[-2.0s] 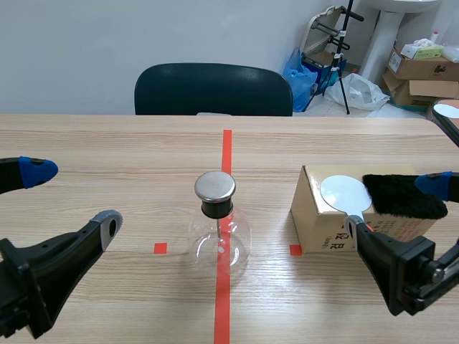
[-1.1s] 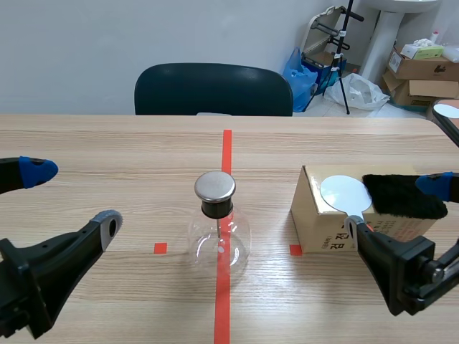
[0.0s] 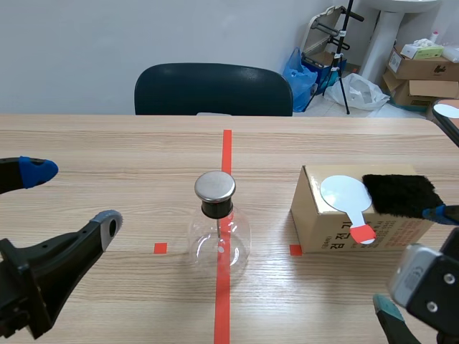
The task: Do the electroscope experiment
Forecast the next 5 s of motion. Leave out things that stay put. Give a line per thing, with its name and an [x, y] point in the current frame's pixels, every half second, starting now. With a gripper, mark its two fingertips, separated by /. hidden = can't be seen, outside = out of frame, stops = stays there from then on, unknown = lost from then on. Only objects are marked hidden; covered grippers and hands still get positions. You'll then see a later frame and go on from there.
robot's right gripper: [378, 301]/[423, 226] [359, 271]/[401, 207] [346, 274]/[374, 221] [341, 241]/[366, 190] [339, 257]/[363, 207] [341, 254]/[366, 204] [352, 234]/[356, 227] [354, 230]/[354, 230] stops

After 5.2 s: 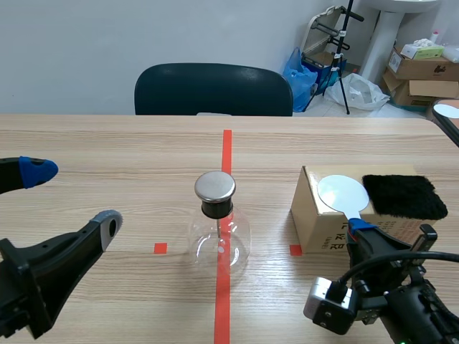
white plastic paddle: [347, 204] [347, 204] [347, 204] [349, 204] [349, 204] [345, 204] [350, 170] [349, 144] [323, 149] [312, 158] [307, 167]
robot's left gripper: [59, 172]/[116, 211] [59, 172]/[116, 211] [59, 172]/[116, 211] [59, 172]/[116, 211] [59, 172]/[116, 211] [59, 172]/[116, 212] [59, 172]/[116, 212] [60, 175]/[116, 215] [106, 233]/[106, 233] [136, 252]/[136, 252] [162, 244]/[162, 244]
robot's right gripper: [351, 230]/[352, 229] [351, 230]/[352, 229] [351, 230]/[352, 229] [356, 230]/[356, 229] [355, 230]/[355, 229] [352, 228]/[352, 227] [366, 208]/[366, 207] [351, 172]/[351, 171] [320, 170]/[321, 169] [307, 186]/[308, 185] [306, 200]/[307, 199]

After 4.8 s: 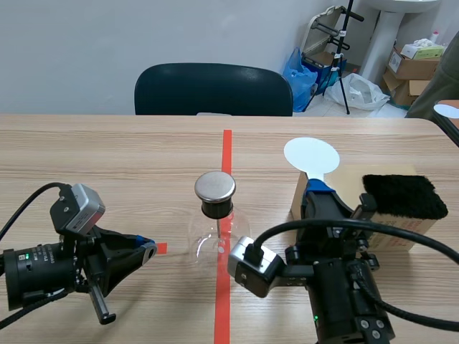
white plastic paddle: [313, 165] [297, 171] [292, 176] stops
robot's left gripper: [156, 246]/[156, 246] [170, 259]/[170, 259] [172, 263]/[172, 263] [177, 253]/[177, 253] [182, 251]/[182, 251] stops
robot's right gripper: [311, 192]/[312, 191] [293, 196]/[294, 195] [292, 205]/[292, 205] stops

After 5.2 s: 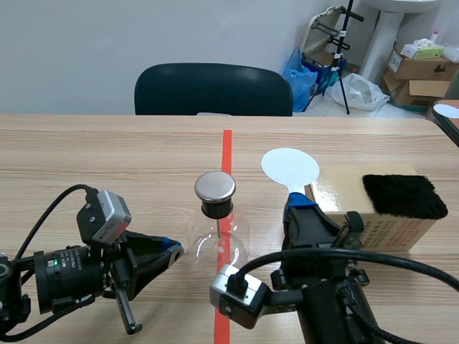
white plastic paddle: [293, 177] [293, 177] [262, 171] [228, 178] [219, 181] [217, 182] [220, 180] [268, 172] [320, 169] [330, 169] [292, 169]
robot's right gripper: [293, 205]/[293, 204] [293, 205]/[293, 204] [268, 196]/[269, 195] [232, 210]/[232, 209] [228, 211]/[228, 210] [224, 213]/[224, 212] [224, 213]/[224, 212] [265, 199]/[265, 198] [324, 195]/[324, 194] [336, 196]/[337, 195] [290, 195]/[290, 194]

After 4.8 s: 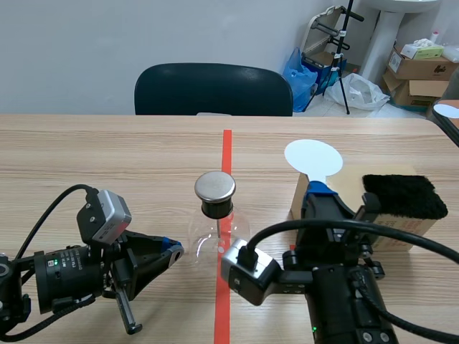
white plastic paddle: [315, 167] [257, 172] [227, 179] [223, 179] [225, 179] [277, 171] [319, 167] [326, 168] stops
robot's right gripper: [311, 194]/[311, 193] [257, 201]/[258, 200] [232, 210]/[232, 209] [229, 211]/[229, 210] [229, 211]/[230, 210] [277, 197]/[278, 196] [322, 195]/[322, 194] stops

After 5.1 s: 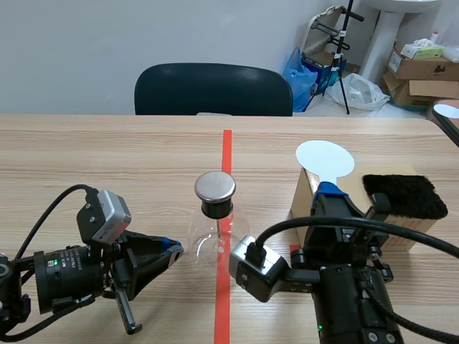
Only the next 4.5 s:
white plastic paddle: [326, 168] [326, 168] [326, 168] [326, 168] [323, 168] [352, 166] [407, 190] [418, 204] [410, 211] [429, 211]
robot's left gripper: [181, 249]/[181, 249] [181, 249]/[181, 249] [181, 249]/[181, 249] [181, 249]/[181, 249] [181, 249]/[181, 249] [181, 249]/[181, 249] [159, 214]/[159, 214] [107, 238]/[107, 238] [116, 239]/[116, 239] [100, 194]/[133, 275]
robot's right gripper: [322, 195]/[322, 194] [322, 195]/[322, 194] [322, 195]/[322, 194] [322, 195]/[322, 194] [320, 195]/[320, 194] [351, 194]/[352, 193] [438, 194]/[439, 193] [436, 230]/[437, 229] [418, 240]/[419, 239] [406, 241]/[406, 240]

